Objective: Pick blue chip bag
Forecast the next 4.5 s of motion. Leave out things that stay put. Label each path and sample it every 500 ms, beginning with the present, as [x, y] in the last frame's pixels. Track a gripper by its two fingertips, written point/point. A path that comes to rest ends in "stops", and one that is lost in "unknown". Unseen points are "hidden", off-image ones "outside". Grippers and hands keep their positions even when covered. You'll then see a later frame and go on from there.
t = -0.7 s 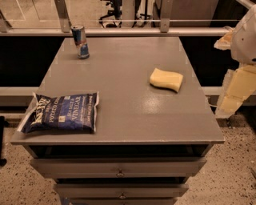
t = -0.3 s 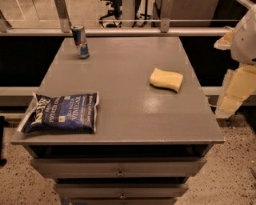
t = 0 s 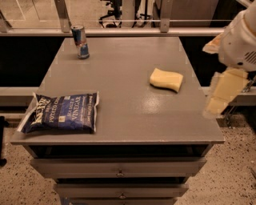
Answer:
blue chip bag: [60, 113] [60, 113] [60, 113] [60, 113] [60, 113] [60, 113] [60, 113] [67, 103] [74, 92] [78, 86]
robot gripper with yellow fingers: [209, 116]/[204, 49] [160, 116]/[162, 57] [125, 120]/[130, 62] [98, 125]/[104, 66] [70, 131]/[78, 70] [60, 135]/[69, 77] [59, 142]/[68, 87] [68, 123]/[76, 83] [77, 105]/[83, 79] [83, 93]/[88, 77]

